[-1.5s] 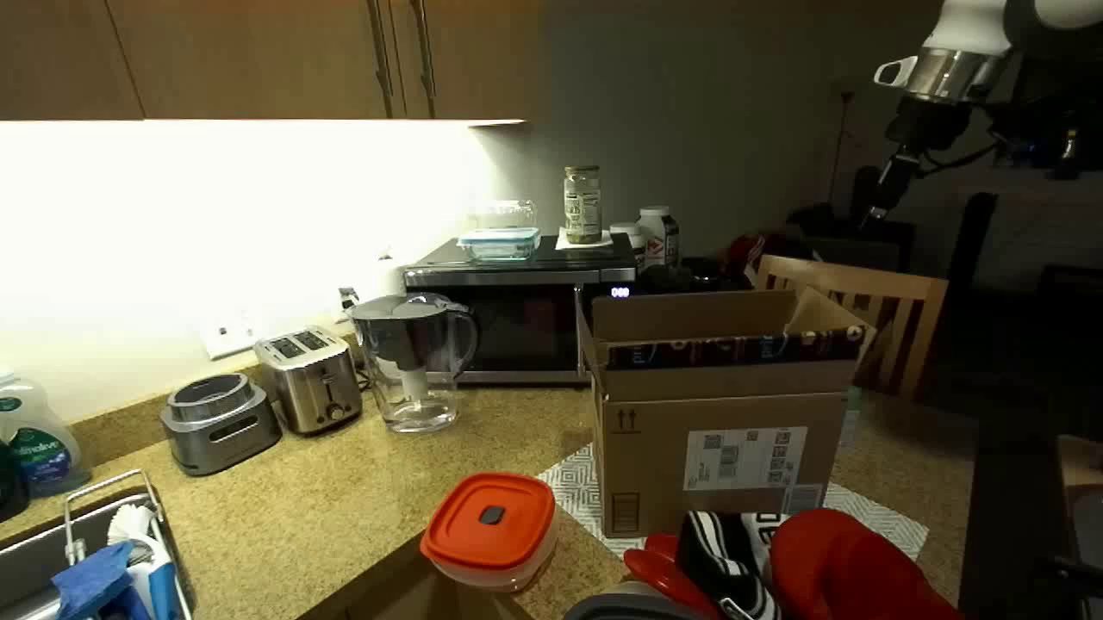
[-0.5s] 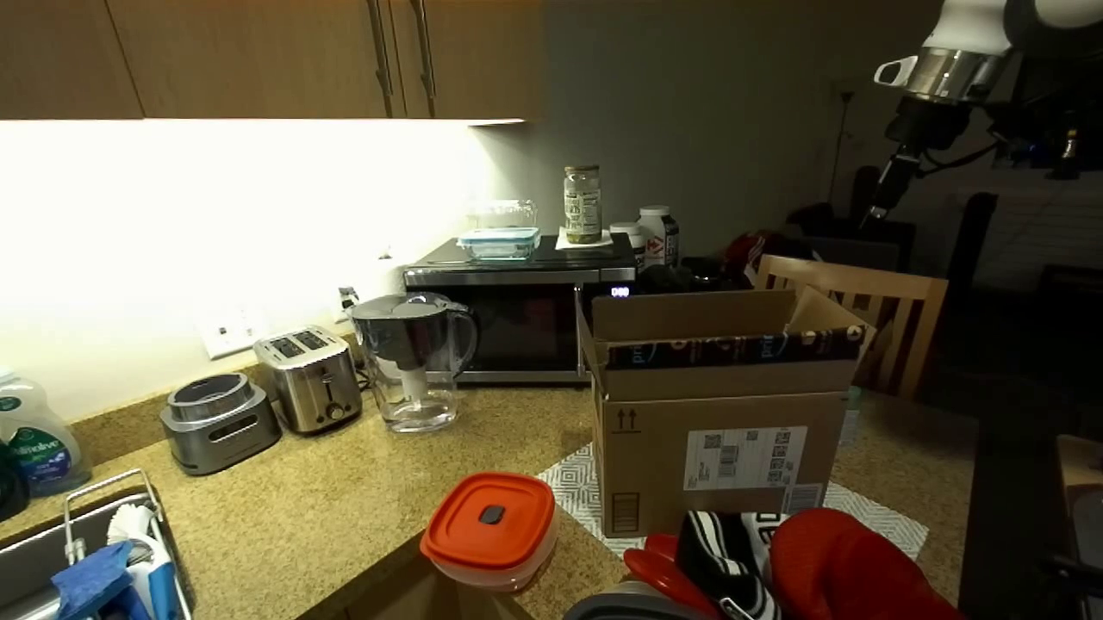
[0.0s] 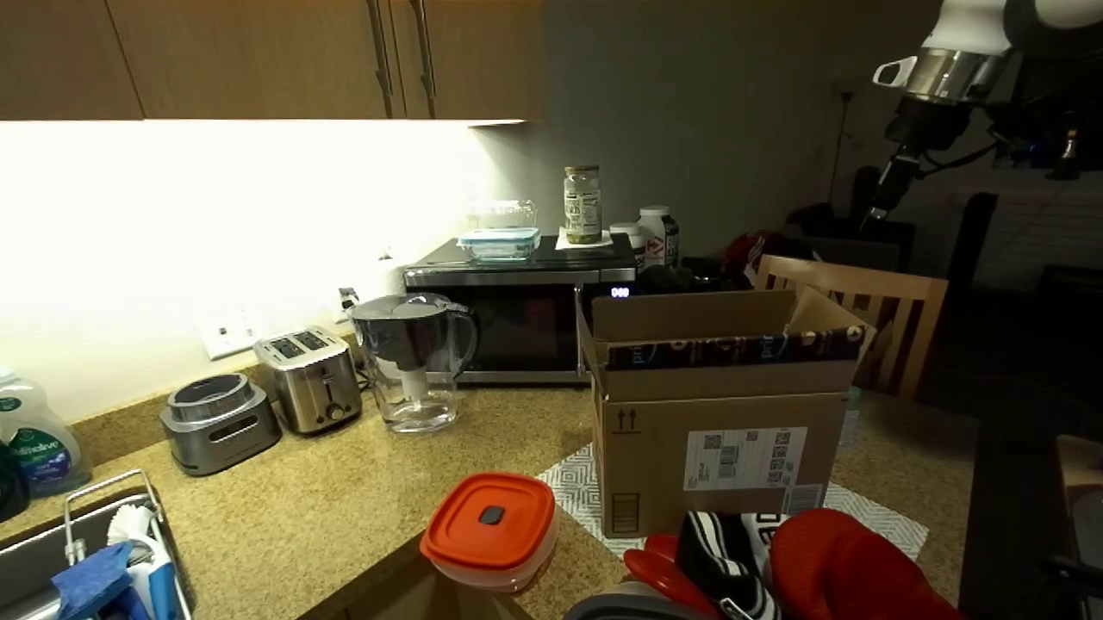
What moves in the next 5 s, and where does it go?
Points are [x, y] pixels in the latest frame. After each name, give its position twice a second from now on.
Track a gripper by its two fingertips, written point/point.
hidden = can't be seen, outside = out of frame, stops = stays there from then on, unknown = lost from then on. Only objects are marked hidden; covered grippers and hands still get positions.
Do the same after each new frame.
black robot gripper: [865, 227]/[860, 219] [840, 237]/[848, 227] [815, 246]/[837, 236] [789, 252]/[826, 243] [771, 244]/[815, 238] stops

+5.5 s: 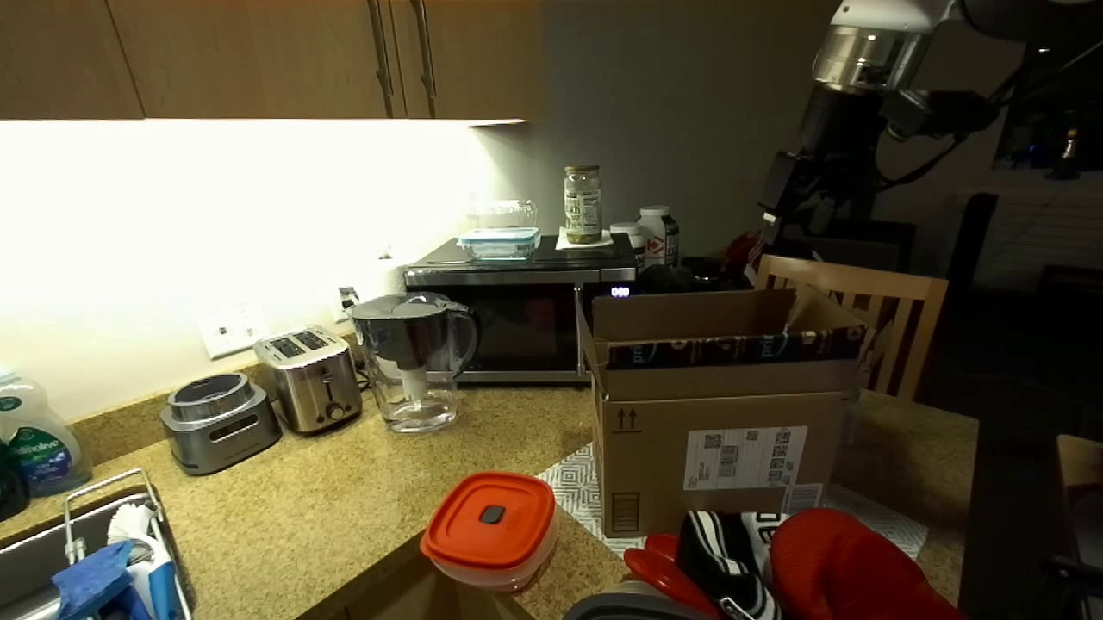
black robot gripper: [763, 243]/[812, 238] [763, 243]/[812, 238] [763, 243]/[812, 238] [759, 246]/[808, 241] [710, 260]/[777, 258] [662, 272]/[736, 270] [648, 294]/[716, 288] [645, 317]/[707, 303] [632, 327]/[694, 310] [632, 339]/[691, 323] [631, 351]/[688, 336]

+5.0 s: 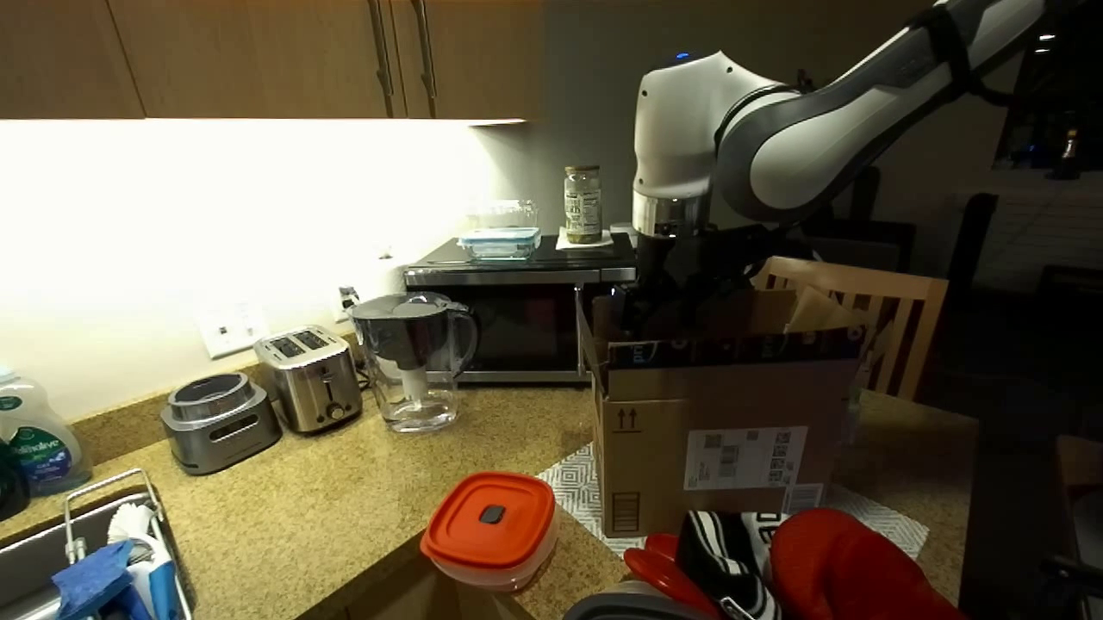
open cardboard box: [724, 412] [724, 412] [724, 412] [724, 412] [724, 412] [723, 411] [706, 409] [690, 407] stops
black robot gripper: [631, 351]/[688, 336] [629, 372]/[684, 354] [633, 392]/[684, 374] [638, 403]/[686, 384] [639, 406]/[685, 389] [632, 403]/[677, 386] [626, 383]/[664, 368] [619, 363]/[652, 350] [628, 327]/[658, 318] [632, 315]/[664, 305] [630, 313]/[665, 303]

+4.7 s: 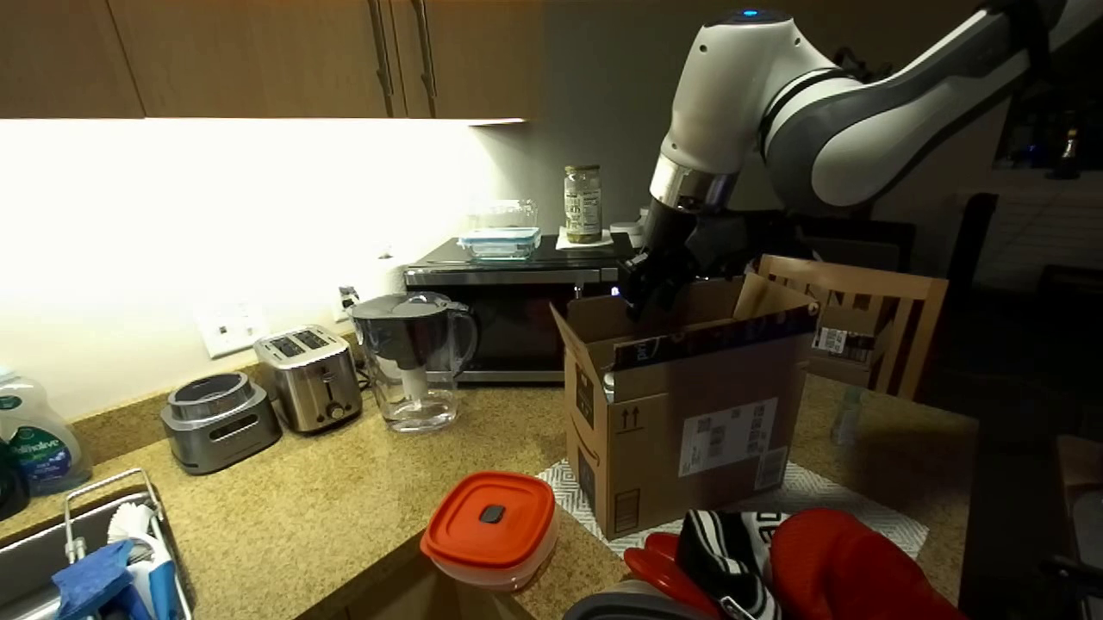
black robot gripper: [631, 319]/[665, 308] [629, 308]/[664, 298] [627, 298]/[664, 287] [620, 287]/[656, 277] [611, 275]/[648, 267] [602, 264]/[640, 257] [626, 260]/[665, 251] [647, 287]/[683, 274] [637, 298]/[674, 283] [627, 306]/[665, 291] [624, 311]/[665, 296]

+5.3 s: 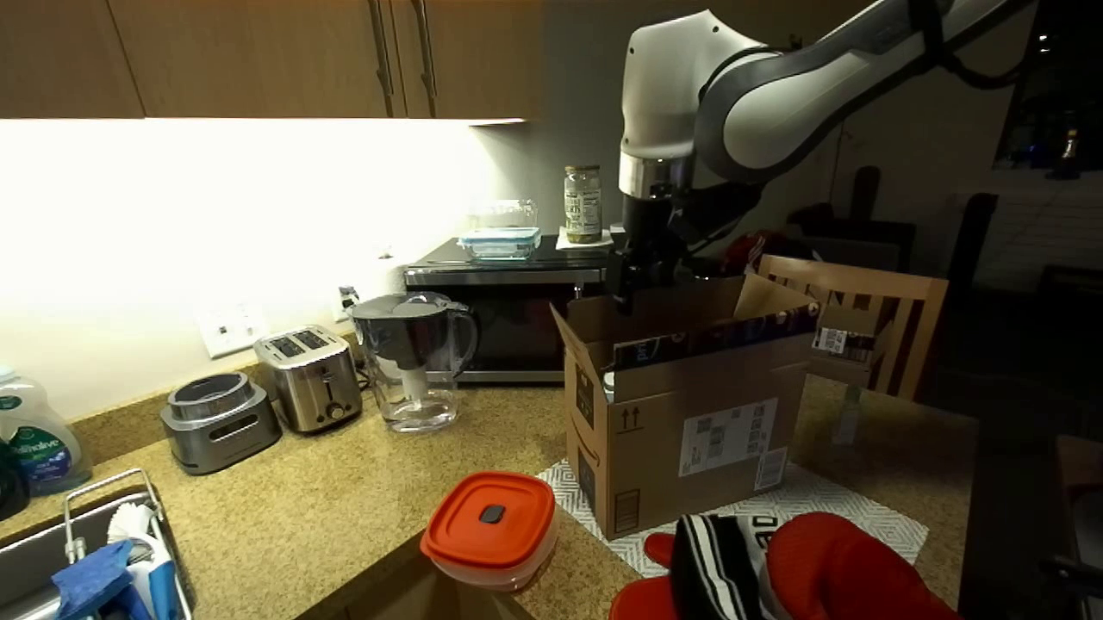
black robot gripper: [622, 313]/[664, 298] [627, 322]/[668, 303] [624, 341]/[666, 321] [614, 353]/[658, 332] [602, 359]/[648, 338] [595, 365]/[640, 343] [588, 370]/[633, 347] [584, 371]/[628, 349] [585, 370]/[626, 347] [587, 368]/[622, 345] [596, 371]/[614, 347]

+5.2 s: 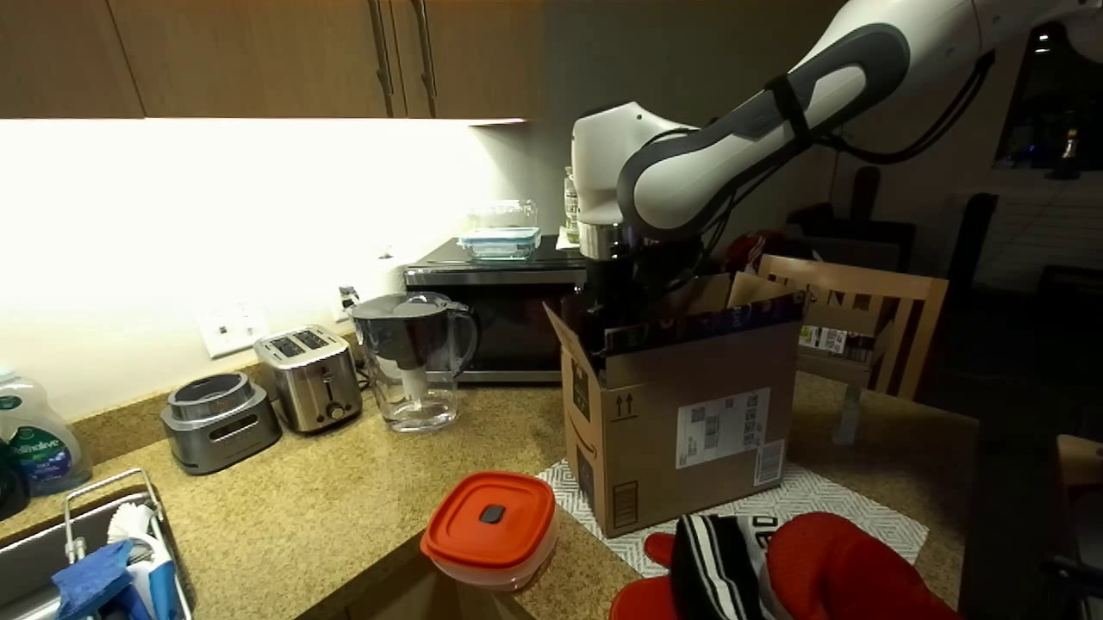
black robot gripper: [601, 374]/[610, 348] [605, 372]/[603, 346] [608, 370]/[594, 344] [613, 369]/[591, 344] [616, 374]/[589, 350] [620, 379]/[587, 357] [622, 383]/[587, 363] [624, 386]/[588, 365] [625, 393]/[591, 373] [621, 388]/[597, 372] [616, 381]/[603, 371]

